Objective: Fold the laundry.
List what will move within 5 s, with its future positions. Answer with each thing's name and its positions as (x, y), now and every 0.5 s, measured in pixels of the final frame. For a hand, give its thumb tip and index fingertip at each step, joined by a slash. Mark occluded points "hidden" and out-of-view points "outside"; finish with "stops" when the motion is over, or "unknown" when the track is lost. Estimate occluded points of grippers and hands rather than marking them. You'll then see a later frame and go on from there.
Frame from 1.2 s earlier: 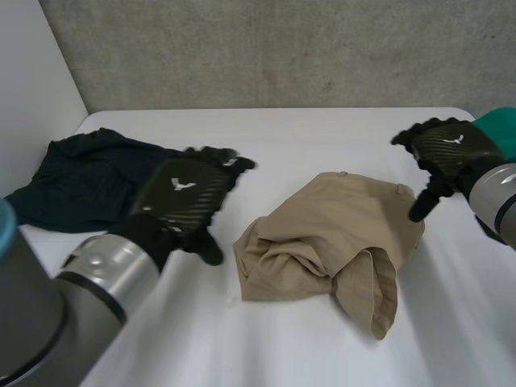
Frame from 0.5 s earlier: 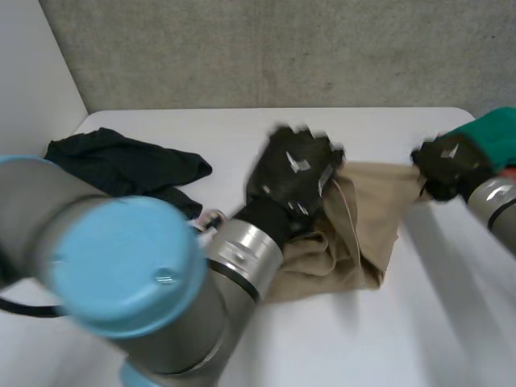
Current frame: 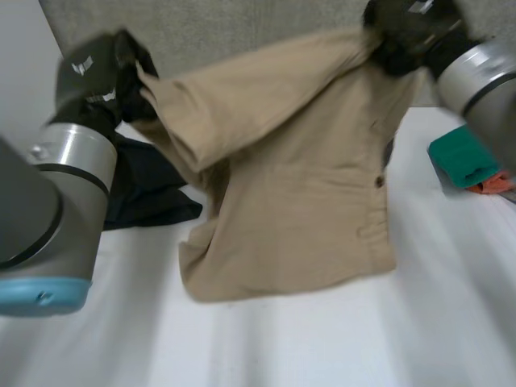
khaki shorts: (286, 168) (271, 221) (271, 221) (281, 185) (290, 148) (295, 129) (278, 177) (272, 189) (279, 189) (286, 189) (287, 192)
left robot hand: (152, 114)/(153, 81) (150, 135)/(127, 61) (181, 310)/(198, 258) (172, 207)/(186, 169) (163, 104)/(174, 79) (162, 53)/(170, 36) (189, 211)/(198, 176) (166, 260)/(187, 208) (170, 214)/(188, 170) (175, 168)/(188, 132) (176, 164)/(189, 133)
right robot hand: (377, 59)/(368, 28) (356, 103)/(351, 23) (372, 273)/(335, 223) (381, 191)/(354, 149) (390, 110)/(374, 76) (391, 72)/(382, 44) (360, 211)/(341, 178) (378, 237)/(356, 196) (381, 204)/(362, 168) (384, 170)/(368, 139) (383, 167)/(368, 140)

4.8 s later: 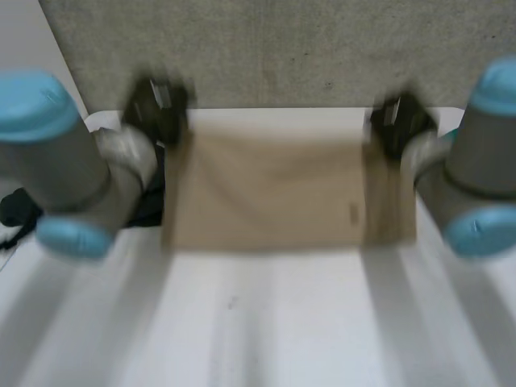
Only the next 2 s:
khaki shorts: (290, 189) (282, 195) (274, 200) (286, 210) (297, 216)
left robot hand: (177, 140)/(189, 109) (174, 200)/(188, 169) (171, 261)/(188, 228) (187, 226)/(203, 196) (200, 192)/(214, 163)
right robot hand: (385, 150)/(372, 123) (380, 193)/(363, 166) (374, 236)/(355, 210) (389, 224)/(371, 199) (401, 210)/(384, 184)

